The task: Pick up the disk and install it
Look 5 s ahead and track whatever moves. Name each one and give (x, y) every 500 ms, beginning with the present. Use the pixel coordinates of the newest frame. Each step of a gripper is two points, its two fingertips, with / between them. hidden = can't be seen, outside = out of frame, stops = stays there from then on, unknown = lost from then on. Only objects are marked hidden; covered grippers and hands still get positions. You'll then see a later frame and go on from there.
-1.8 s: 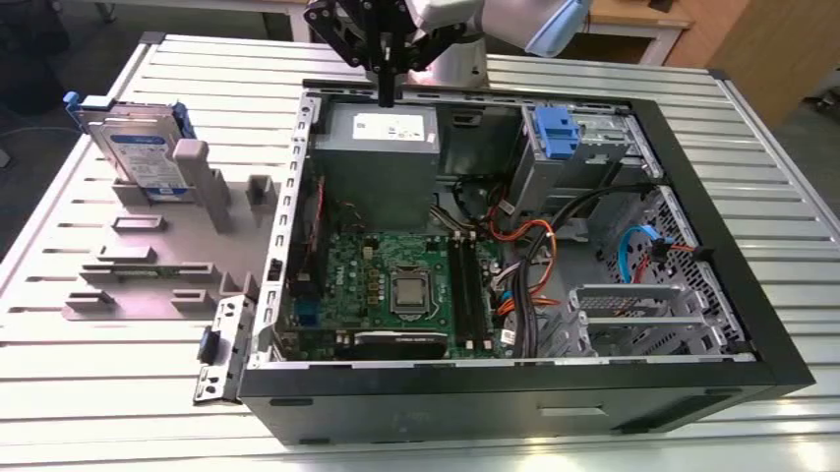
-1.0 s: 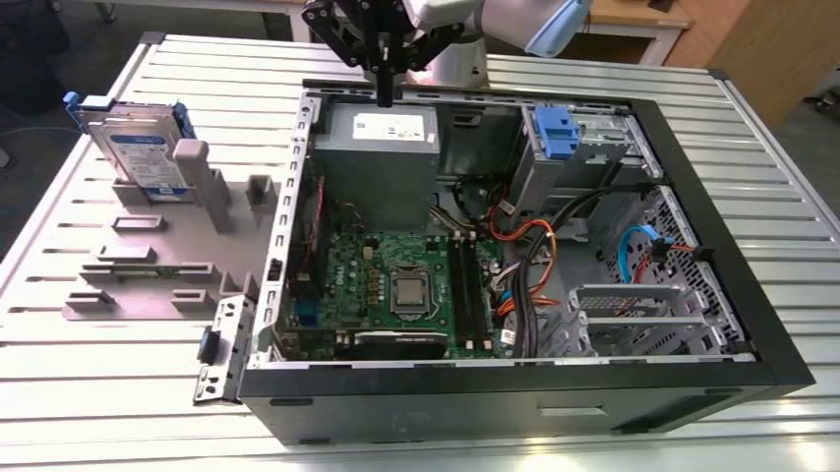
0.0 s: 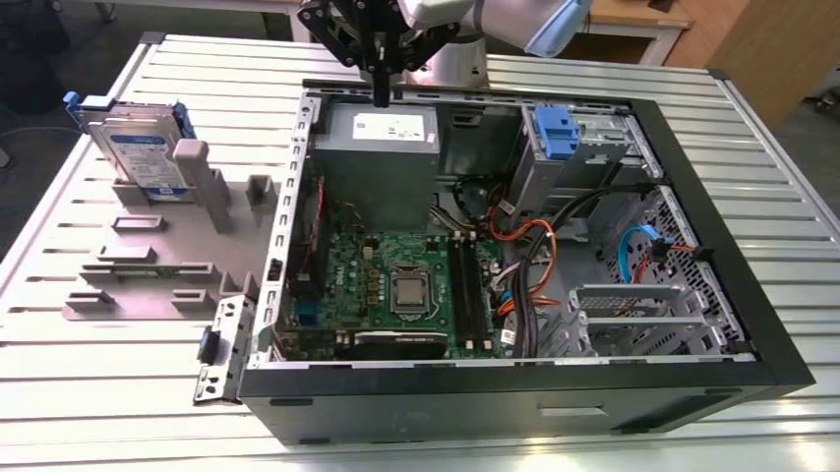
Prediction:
gripper: (385, 102)/(384, 102) (383, 102)/(382, 102) (381, 102)/(380, 102) (379, 102)/(378, 102) (377, 102)/(376, 102) (375, 102)/(374, 102) (373, 103)/(372, 102) (371, 103)/(370, 103) stops

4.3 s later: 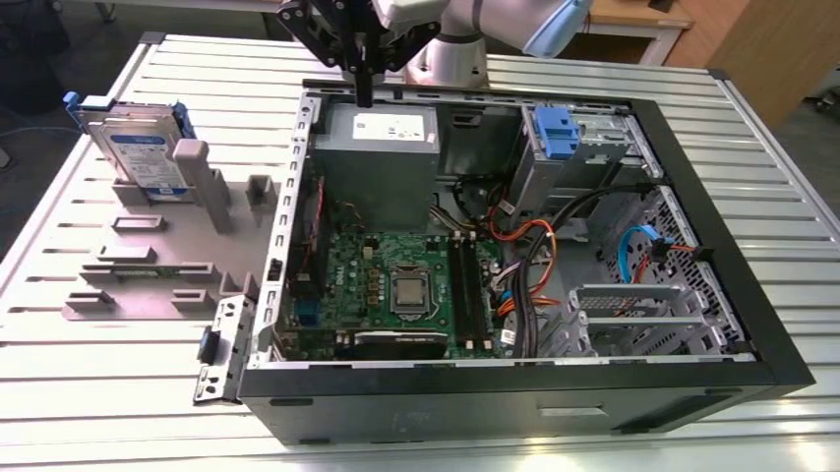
gripper: (368, 103)/(368, 103) (366, 103)/(366, 103) (364, 103)/(364, 103) (363, 103)/(362, 103) (360, 103)/(359, 103) (356, 103)/(355, 103) (353, 103)/(352, 103) (350, 103)/(349, 103) (347, 103)/(346, 103) stops

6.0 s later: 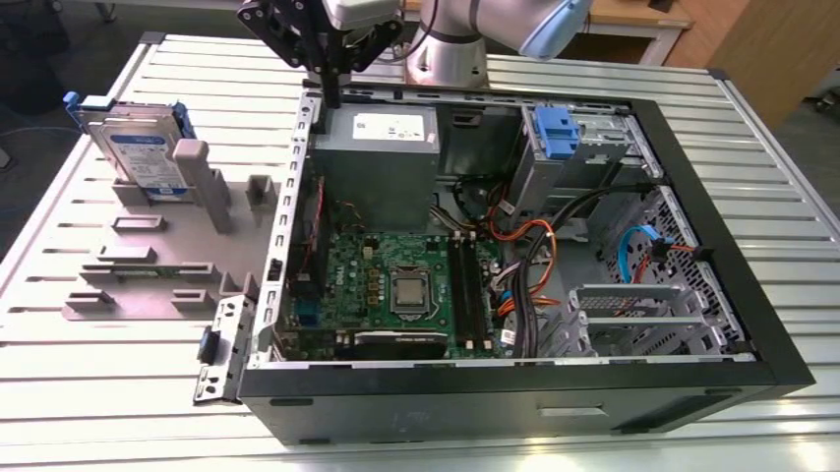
gripper: (337, 103)/(336, 103) (334, 103)/(334, 103) (332, 103)/(332, 103) (330, 103)/(330, 103) (328, 103)/(327, 103) (326, 103)/(325, 103) (324, 103)/(323, 103) (321, 103)/(321, 103) (319, 103)/(318, 103) stops

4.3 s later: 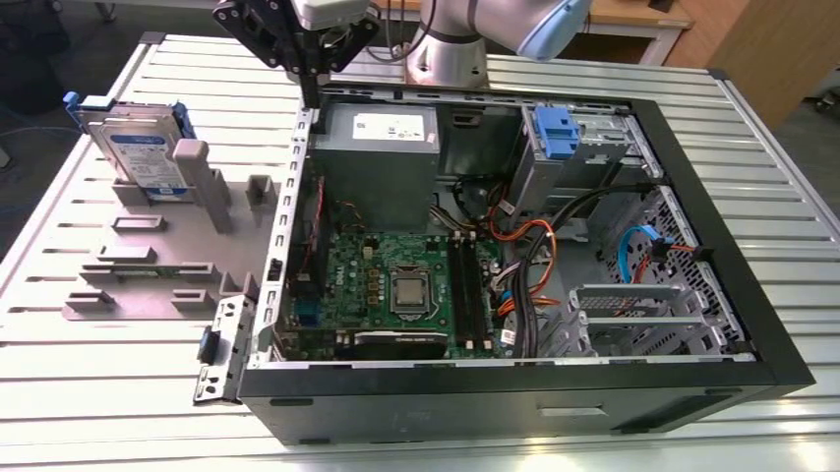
gripper: (318, 103)/(317, 103) (315, 103)/(315, 103) (313, 103)/(312, 103) (310, 103)/(310, 103) (307, 103)/(307, 103) (304, 103)/(304, 103) (301, 103)/(301, 103) (298, 103)/(298, 103) (293, 103)/(292, 103) (288, 103)/(287, 103) (284, 103)/(283, 103)

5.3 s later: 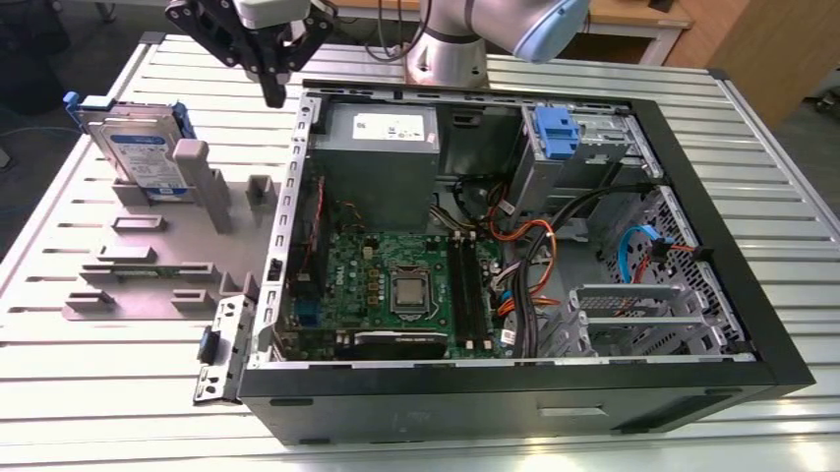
gripper: (281, 103)/(280, 103) (276, 103)/(276, 103) (271, 103)/(271, 103) (266, 103)/(265, 103) (262, 103)/(261, 103) (256, 102)/(255, 102) (249, 102)/(248, 102) (242, 100)/(242, 100) (237, 98)/(236, 98) (229, 97)/(229, 97) (228, 97)/(227, 97)

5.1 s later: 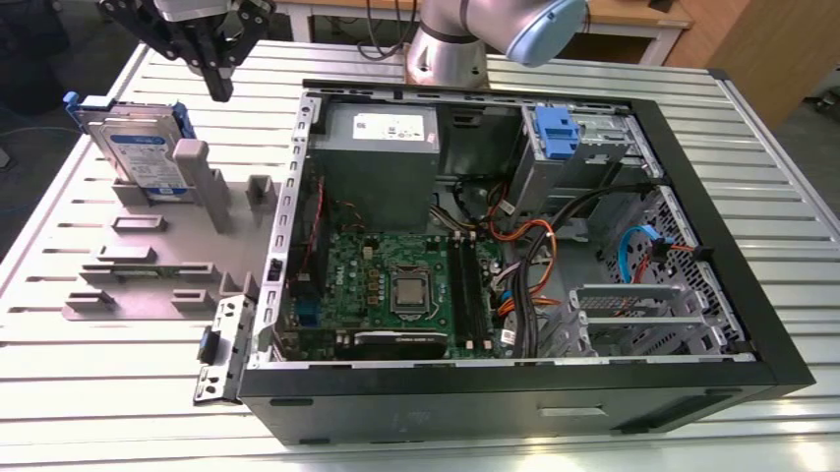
gripper: (228, 97)/(227, 97) (227, 97)/(227, 97) (225, 97)/(225, 97) (219, 97)/(219, 97) (212, 97)/(211, 97) (205, 97)/(204, 97) (199, 97)/(198, 97) (192, 97)/(192, 97) stops

